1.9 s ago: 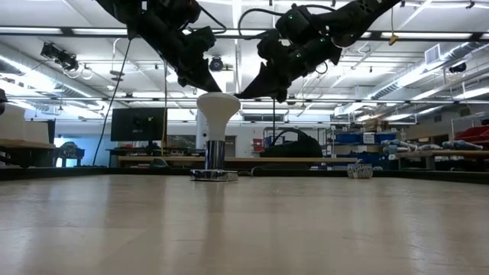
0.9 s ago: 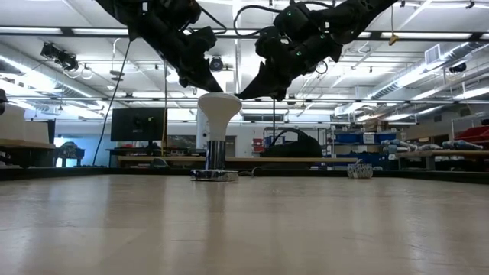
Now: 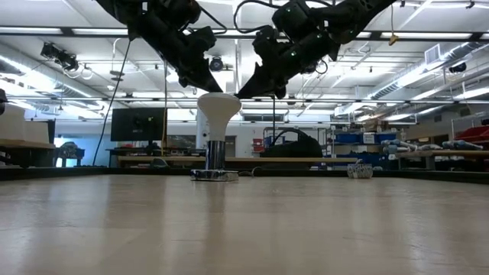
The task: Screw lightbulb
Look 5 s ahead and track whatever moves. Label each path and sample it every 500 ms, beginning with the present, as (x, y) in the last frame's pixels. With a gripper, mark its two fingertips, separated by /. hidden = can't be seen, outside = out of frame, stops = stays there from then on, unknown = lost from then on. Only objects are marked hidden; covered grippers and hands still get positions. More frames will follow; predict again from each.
white light bulb: (219, 115) (215, 115) (213, 115) (212, 115) (212, 115) (212, 115) (210, 114) stops
chrome lamp socket base: (215, 163) (212, 163) (211, 163) (212, 163) (212, 163) (212, 163) (208, 163) (205, 163) (202, 163) (202, 163) (206, 163)
robot's left gripper: (222, 95)/(222, 95) (222, 95)/(222, 95) (223, 92)/(223, 92) (217, 83)/(217, 83) (210, 95)/(210, 95) (208, 98)/(208, 98) (207, 100)/(207, 100) (209, 99)/(209, 99) (209, 99)/(209, 99) (210, 98)/(210, 98) (215, 89)/(215, 89)
robot's right gripper: (238, 96)/(239, 96) (228, 93)/(228, 93) (237, 92)/(238, 92) (238, 92)/(238, 92) (235, 83)/(235, 83) (233, 90)/(233, 90) (228, 98)/(228, 98) (229, 85)/(229, 85) (226, 96)/(226, 96) (221, 93)/(221, 93) (232, 90)/(232, 90)

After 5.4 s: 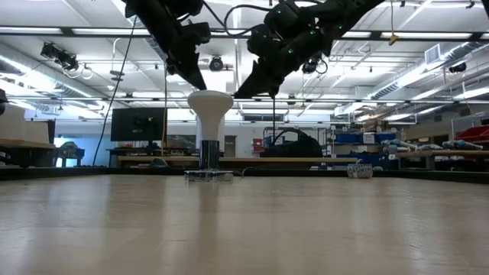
white light bulb: (210, 113) (210, 113) (210, 113) (213, 113) (219, 113) stops
chrome lamp socket base: (209, 163) (209, 163) (209, 163) (212, 163) (218, 163) stops
robot's left gripper: (205, 89)/(205, 89) (189, 104)/(189, 104) (189, 116)/(189, 116) (198, 110)/(198, 110) (201, 107)/(201, 107) (206, 91)/(206, 91) (210, 88)/(210, 88) (209, 93)/(209, 93) (215, 86)/(215, 86) (214, 95)/(214, 95) (212, 97)/(212, 97)
robot's right gripper: (237, 96)/(237, 96) (248, 99)/(248, 100) (255, 102)/(255, 102) (264, 102)/(264, 102) (270, 89)/(270, 89) (252, 81)/(252, 81) (249, 85)/(249, 86) (245, 94)/(245, 94) (245, 94)/(245, 95) (244, 94)/(244, 94) (241, 91)/(241, 92)

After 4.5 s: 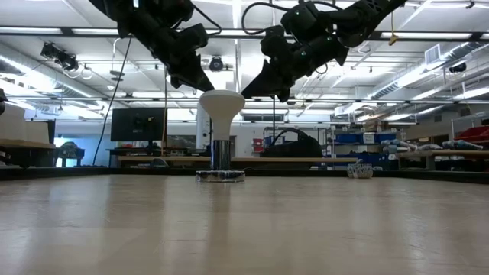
robot's left gripper: (214, 95)/(214, 95) (212, 97)/(212, 97) (213, 96)/(213, 96) (214, 95)/(214, 95) (214, 96)/(214, 96) (218, 92)/(218, 92) (223, 76)/(223, 76) (213, 89)/(213, 89) (215, 95)/(215, 95) stops

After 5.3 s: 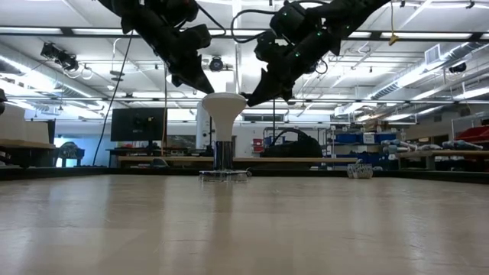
robot's left gripper: (213, 100)/(213, 100) (213, 100)/(213, 100) (218, 88)/(218, 88) (220, 71)/(220, 71) (218, 68)/(218, 68) (218, 68)/(218, 68) (215, 72)/(215, 72) (213, 75)/(213, 75) (213, 74)/(213, 74) (215, 85)/(215, 85) (217, 92)/(217, 92)
robot's right gripper: (248, 104)/(249, 104) (243, 96)/(243, 96) (255, 76)/(255, 77) (258, 89)/(258, 89) (253, 96)/(253, 96) (250, 90)/(250, 91) (248, 89)/(248, 90) (252, 96)/(252, 97) (252, 96)/(252, 97) (246, 82)/(247, 83) (240, 88)/(241, 88)

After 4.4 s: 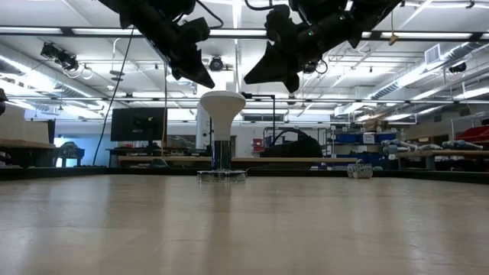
robot's left gripper: (214, 85)/(214, 85) (216, 91)/(216, 91) (215, 94)/(215, 94) (214, 95)/(214, 95) (214, 96)/(214, 96) (213, 96)/(213, 96) (214, 96)/(214, 96) (215, 95)/(215, 95) (216, 95)/(216, 95) (214, 95)/(214, 95) (217, 92)/(217, 92)
robot's right gripper: (246, 82)/(247, 82) (243, 83)/(243, 83) (241, 97)/(241, 97) (247, 100)/(247, 100) (241, 88)/(241, 88) (243, 91)/(243, 92) (243, 77)/(243, 77) (243, 94)/(243, 95) (240, 100)/(241, 100) (245, 104)/(245, 105) (242, 94)/(243, 95)

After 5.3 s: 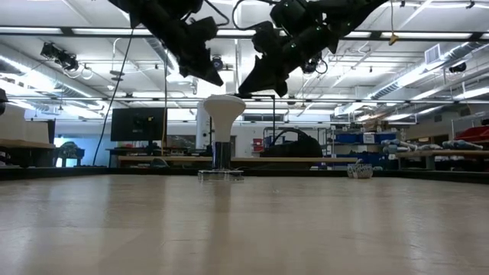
robot's left gripper: (222, 82)/(222, 82) (222, 94)/(222, 94) (218, 97)/(218, 97) stops
robot's right gripper: (240, 92)/(240, 92) (237, 100)/(238, 101) (242, 103)/(243, 103) (238, 95)/(238, 95) (238, 95)/(238, 96) (232, 92)/(232, 93) (236, 104)/(237, 104) (247, 109)/(247, 109) (234, 97)/(234, 98) (237, 101)/(237, 102) (245, 92)/(245, 93)

